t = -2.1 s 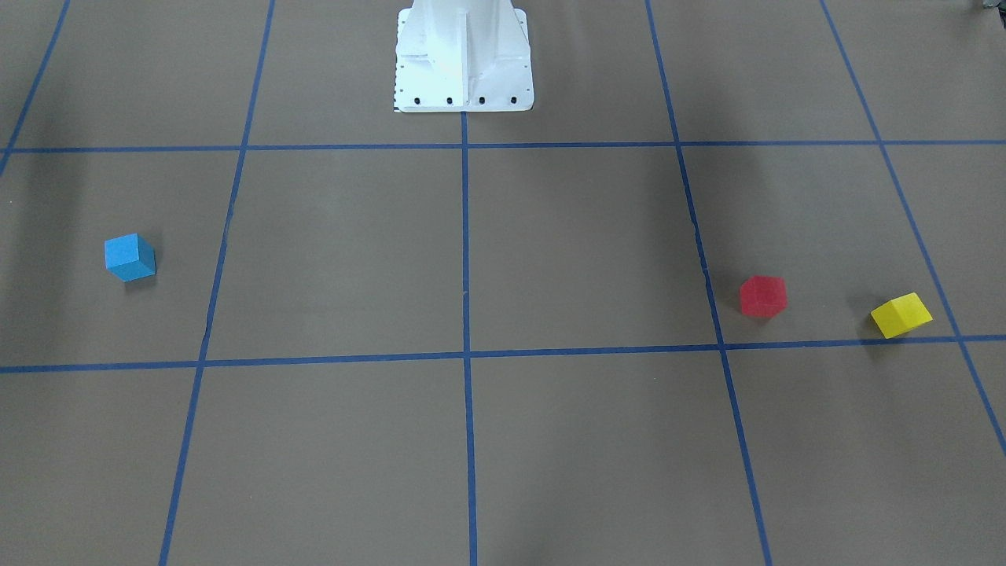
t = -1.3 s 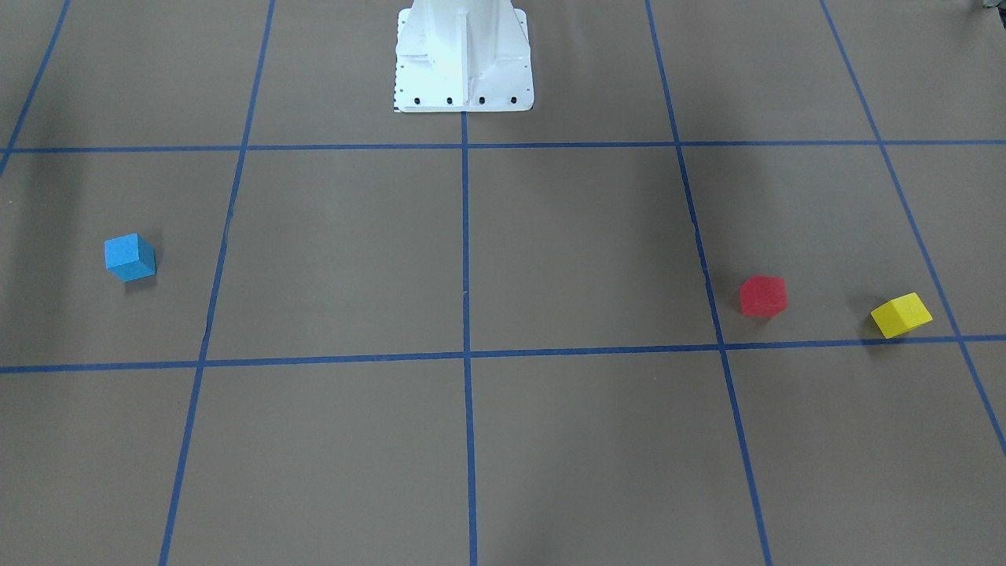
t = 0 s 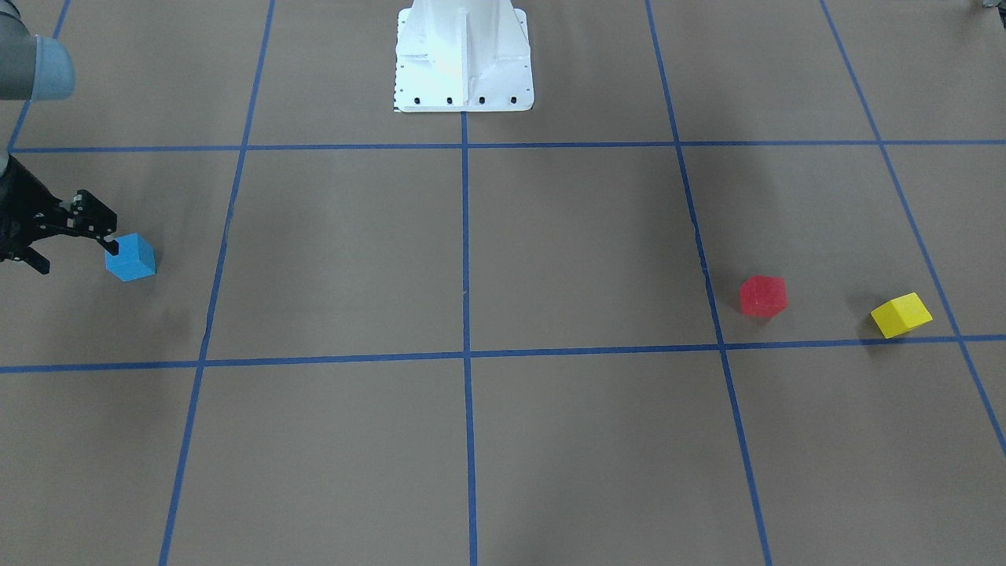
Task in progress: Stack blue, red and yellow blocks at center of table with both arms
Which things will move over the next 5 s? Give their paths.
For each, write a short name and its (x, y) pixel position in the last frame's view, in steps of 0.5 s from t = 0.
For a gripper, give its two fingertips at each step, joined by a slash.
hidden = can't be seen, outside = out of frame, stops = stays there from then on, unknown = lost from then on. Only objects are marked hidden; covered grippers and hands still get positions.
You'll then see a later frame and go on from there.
blue block: (129, 258) (129, 258) (129, 258) (143, 264) (179, 276) (286, 273) (392, 270) (467, 268) stops
robot's left gripper: outside outside outside outside outside outside outside outside outside outside (993, 237)/(930, 224)
robot's right gripper: (121, 262)/(58, 281) (151, 266)/(93, 284) (157, 266)/(108, 281) (162, 270)/(130, 281) (233, 289)/(199, 298) (375, 286)/(341, 288) (472, 276)/(440, 276) (488, 273)/(457, 274) (500, 271)/(446, 273) (437, 310)/(373, 315) (198, 349)/(121, 367)

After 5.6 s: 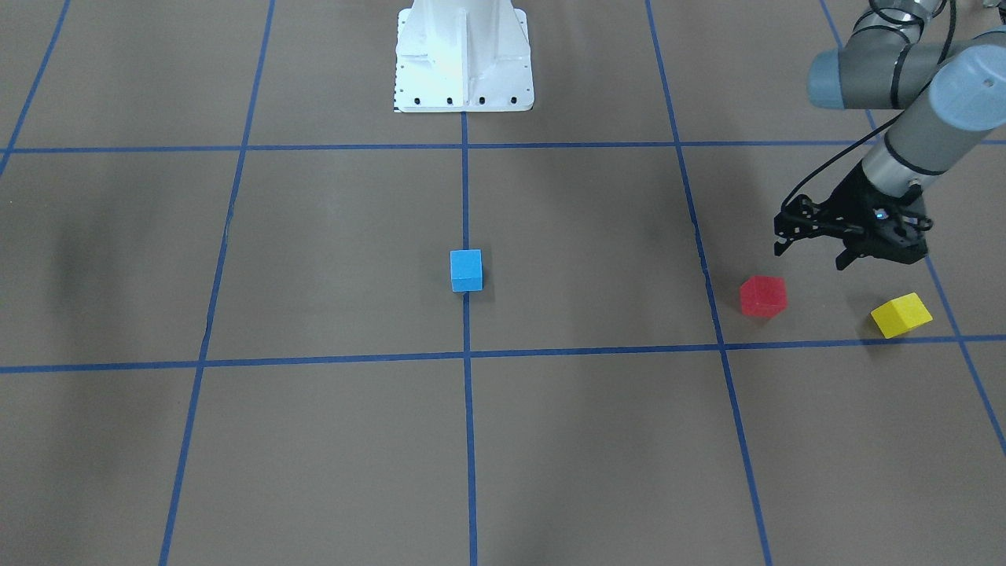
red block: (762, 297) (762, 297) (762, 297) (749, 295) (708, 290) (629, 282) (574, 275) (530, 267) (485, 259) (468, 256) (468, 256)
robot's left gripper: (839, 266)/(781, 253) (801, 301)/(746, 290) (790, 306)/(737, 296) (765, 302)/(730, 294) (738, 297)/(707, 291) (658, 291)/(626, 290) (533, 254)/(500, 255) (490, 250)/(457, 251) (484, 259)/(451, 259) stops

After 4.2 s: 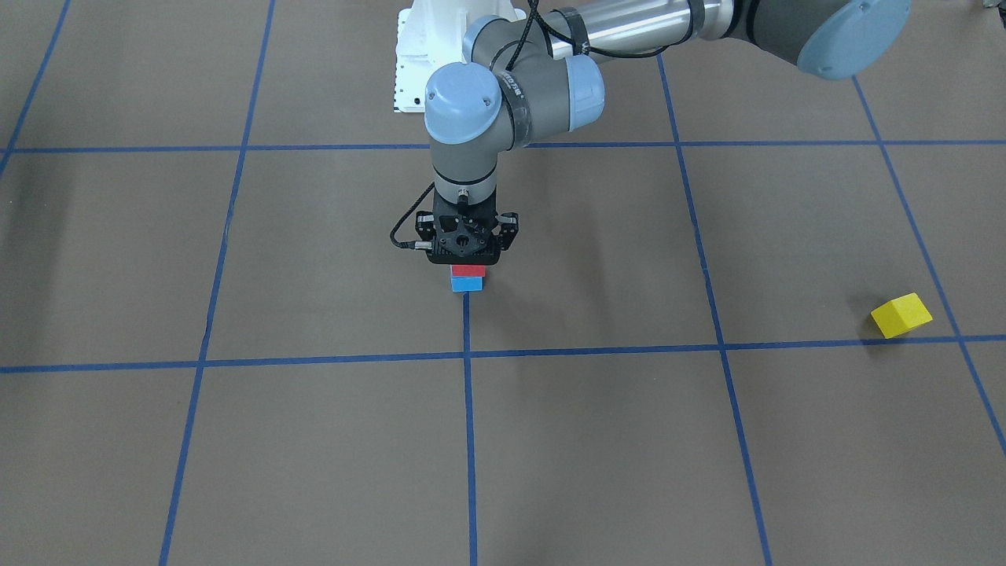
robot's left gripper: (485, 261)/(453, 260) (486, 262)/(453, 260) (485, 262)/(453, 260) (485, 262)/(453, 261) (484, 261)/(452, 260) (484, 260)/(446, 259) (498, 263)/(442, 262) (605, 277)/(544, 272) (804, 286)/(741, 276) (932, 281)/(870, 279) (949, 284)/(893, 289)

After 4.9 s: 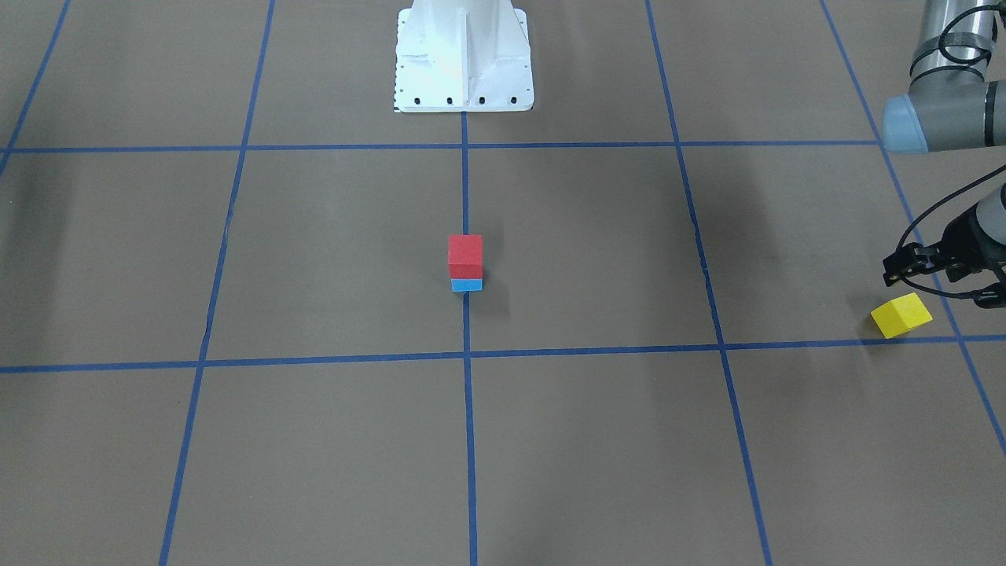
yellow block: (901, 314) (901, 314) (901, 314) (901, 314) (900, 315) (891, 318) (806, 322) (666, 294) (545, 261) (490, 249) (463, 244)
robot's left gripper: (949, 279)/(890, 283) (945, 298)/(896, 308) (943, 299)/(896, 313) (937, 301)/(891, 314) (926, 304)/(881, 314) (903, 311)/(876, 315) (849, 318)/(818, 316) (683, 296)/(649, 293) (527, 251)/(491, 251) (480, 241)/(445, 241) (481, 240)/(446, 240)

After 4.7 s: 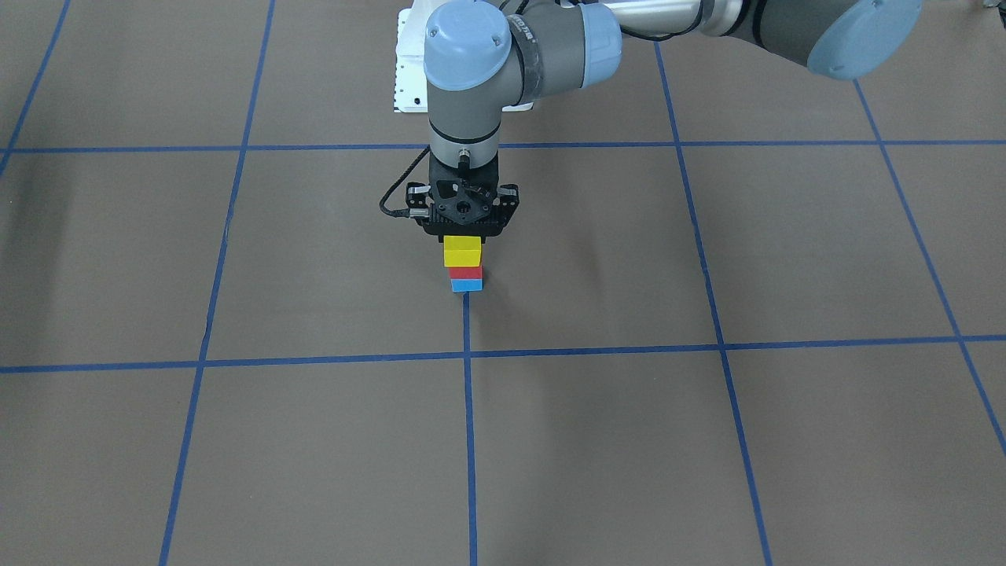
robot's left gripper: (480, 241)/(445, 240) (483, 240)/(448, 240) (485, 241)/(450, 240) (484, 240)/(449, 240) (483, 240)/(448, 239) (482, 239)/(447, 238) (483, 240)/(448, 239) (483, 239)/(448, 238) (493, 238)/(439, 237) (523, 223)/(459, 222) (715, 226)/(646, 218)

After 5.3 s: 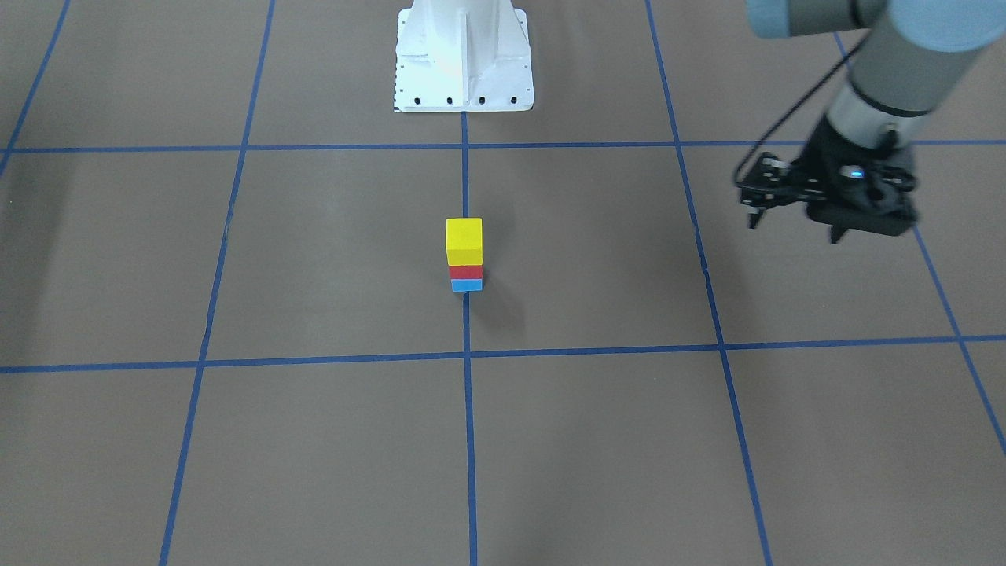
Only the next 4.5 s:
robot's left gripper: (878, 241)/(802, 225) outside outside outside outside stops

